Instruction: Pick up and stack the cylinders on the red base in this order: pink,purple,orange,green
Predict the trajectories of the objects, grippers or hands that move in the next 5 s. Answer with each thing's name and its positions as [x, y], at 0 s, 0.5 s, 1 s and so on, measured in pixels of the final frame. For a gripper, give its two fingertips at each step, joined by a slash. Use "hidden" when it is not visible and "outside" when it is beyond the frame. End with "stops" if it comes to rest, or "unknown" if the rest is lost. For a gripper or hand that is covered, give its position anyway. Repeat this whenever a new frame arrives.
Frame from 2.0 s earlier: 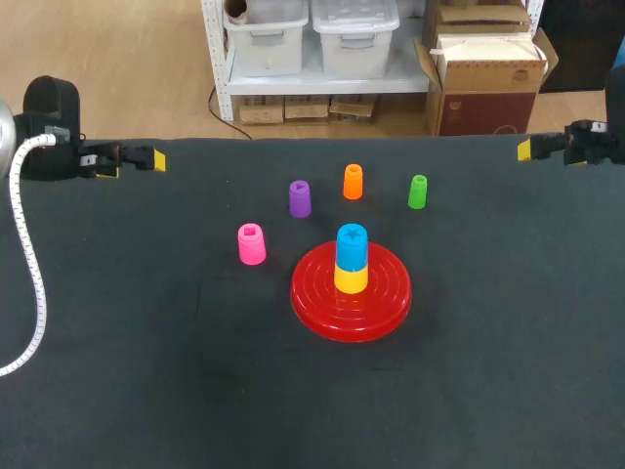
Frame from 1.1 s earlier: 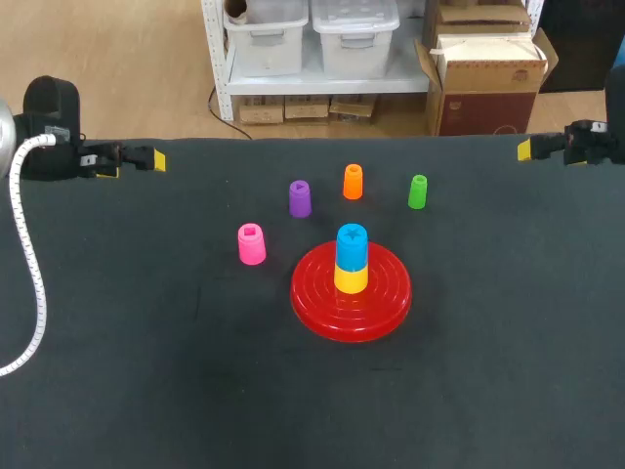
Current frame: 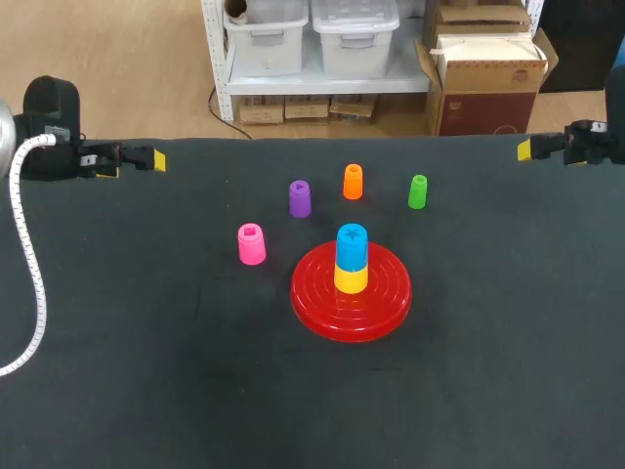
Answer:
robot's left gripper: [117, 174]/[160, 168] [125, 173]/[168, 176] [137, 183]/[167, 212] [140, 181]/[159, 215] stops
robot's right gripper: [522, 155]/[565, 158] [522, 155]/[566, 158] [522, 155]/[566, 158] [522, 155]/[566, 159] [522, 155]/[566, 159] [520, 154]/[564, 156] [399, 135]/[437, 117] [309, 177]/[331, 145] [275, 229]/[277, 189] [259, 247]/[255, 209] [254, 248]/[254, 210]

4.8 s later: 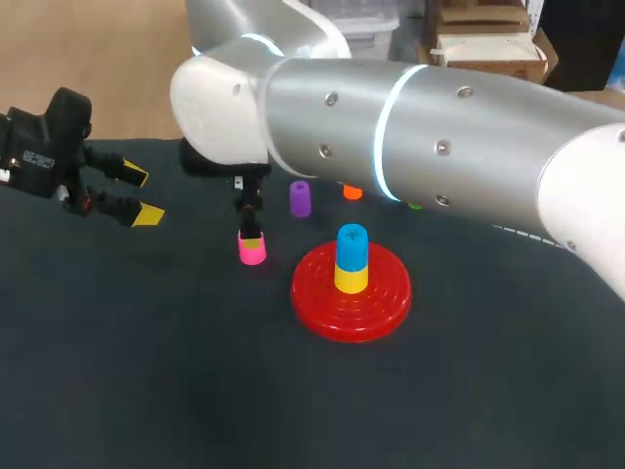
pink cylinder: [252, 244] [252, 244] [252, 244] [252, 244] [256, 221] [301, 193] [361, 190] [388, 195] [372, 208] [357, 215] [353, 217]
robot's right gripper: [252, 245]/[251, 208] [254, 255]/[253, 216] [251, 255]/[251, 220] [253, 242]/[253, 224] [250, 222]/[250, 206] [302, 183]/[302, 168] [365, 183]/[367, 168] [395, 185]/[397, 168] [379, 208]/[378, 190] [359, 209]/[357, 192] [355, 210]/[353, 194]

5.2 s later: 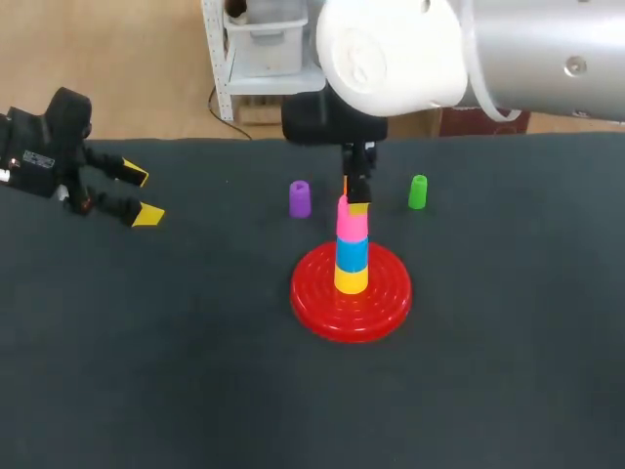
robot's right gripper: [357, 212]/[355, 195] [359, 221]/[357, 204] [353, 227]/[351, 210] [341, 199]/[339, 157] [375, 170]/[359, 129] [352, 155]/[335, 119] [318, 182]/[316, 150] [306, 198]/[308, 163] [302, 202]/[301, 165] [300, 197]/[298, 171] [299, 184]/[299, 183]

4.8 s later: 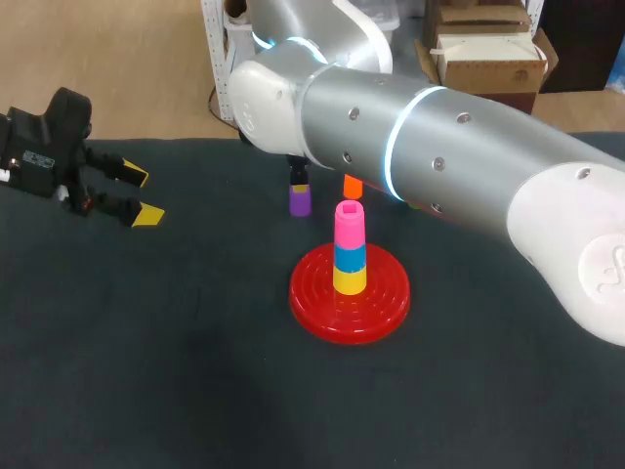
purple cylinder: [300, 198] [301, 195] [300, 198] [300, 198] [301, 191] [302, 181] [303, 172] [327, 140] [342, 134] [351, 140] [354, 161]
robot's right gripper: [299, 189]/[299, 180] [301, 180]/[301, 179] [299, 188]/[299, 183] [302, 203]/[299, 173] [300, 202]/[297, 174] [300, 197]/[299, 184] [302, 167]/[298, 155] [331, 125]/[322, 114] [346, 130]/[336, 120] [357, 130]/[344, 120] [363, 156]/[350, 145]

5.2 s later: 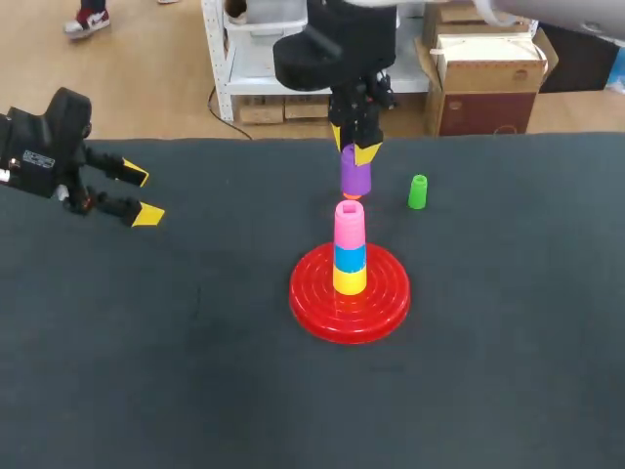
purple cylinder: [355, 170] [350, 179] [357, 191] [353, 192] [350, 195] [352, 196] [349, 196] [349, 195] [349, 197] [349, 202] [350, 204]
robot's right gripper: [359, 161]/[346, 148] [356, 172]/[343, 158] [364, 182]/[349, 169] [358, 184]/[343, 173] [354, 186]/[339, 176] [354, 189]/[339, 178] [352, 188]/[337, 177] [352, 187]/[338, 176] [352, 188]/[337, 177] [350, 195]/[337, 182] [354, 202]/[342, 188]

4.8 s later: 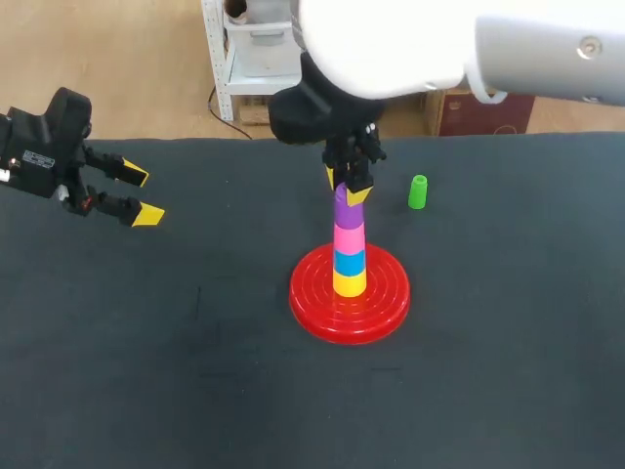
robot's right gripper: [352, 201]/[340, 188] [349, 197]/[331, 176] [360, 151]/[330, 103] [387, 144]/[358, 103] [374, 148]/[344, 116] [374, 169]/[343, 141] [370, 180]/[341, 151] [375, 181]/[345, 153] [368, 181]/[348, 160] [361, 176]/[353, 168] [365, 182]/[340, 157]

